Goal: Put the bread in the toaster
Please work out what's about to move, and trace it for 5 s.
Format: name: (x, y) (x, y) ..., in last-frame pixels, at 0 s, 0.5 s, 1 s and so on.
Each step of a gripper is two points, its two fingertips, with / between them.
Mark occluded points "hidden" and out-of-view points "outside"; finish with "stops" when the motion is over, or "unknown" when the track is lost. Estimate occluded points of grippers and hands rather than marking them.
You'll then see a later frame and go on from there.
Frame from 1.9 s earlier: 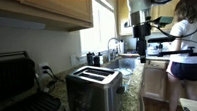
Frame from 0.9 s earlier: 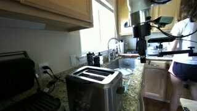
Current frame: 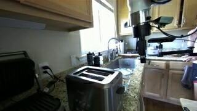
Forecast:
gripper: (143, 57)/(143, 63) (143, 57)/(143, 63) (143, 57)/(143, 63) (142, 58)/(142, 64) (141, 60)/(140, 66) (141, 61)/(139, 67) (140, 62)/(138, 69) (137, 65)/(134, 71) (134, 65)/(130, 71) (131, 65)/(126, 71) (130, 67)/(126, 73)

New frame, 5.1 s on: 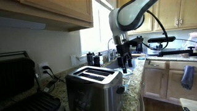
gripper: (130, 67)/(126, 73) (130, 68)/(126, 75) (128, 70)/(123, 76) (128, 70)/(123, 76) (127, 70)/(122, 76) (125, 71)/(120, 77) (122, 73)/(117, 79) (120, 74)/(115, 80) stops

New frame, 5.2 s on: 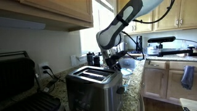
slice of bread: hidden hidden hidden hidden hidden hidden (119, 72) (118, 70) (117, 68) (117, 66) (116, 63)
gripper: (121, 76)/(115, 82) (120, 77)/(115, 83) (119, 79)/(116, 83) (118, 81)/(118, 82) (118, 80)/(117, 81) (117, 75)/(116, 76) (119, 69)/(118, 70) (120, 67)/(120, 68) (120, 65)/(119, 66) (118, 63)/(117, 64) (118, 60)/(117, 61)

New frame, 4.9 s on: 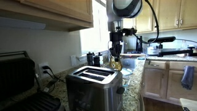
slice of bread: (116, 64) (118, 61) (121, 58) (125, 55) (124, 56) (121, 58) (117, 58) (114, 58) (110, 59) (107, 61) (104, 62)
gripper: (118, 61)/(117, 62) (120, 58)/(119, 59) (124, 55)/(123, 56) (129, 50)/(128, 51) (127, 53)/(127, 54) (124, 54)/(124, 55) (121, 54)/(121, 55) (117, 54)/(116, 55) (113, 56)/(112, 57) (109, 57)/(108, 59) (107, 58)/(105, 59)

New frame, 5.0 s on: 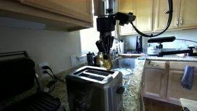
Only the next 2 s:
slice of bread: (104, 62) (102, 62) (100, 63) hidden hidden
gripper: (107, 58)/(105, 59) (104, 59)/(102, 60) (102, 59)/(101, 60) (103, 58)/(99, 61) (104, 55)/(97, 61)

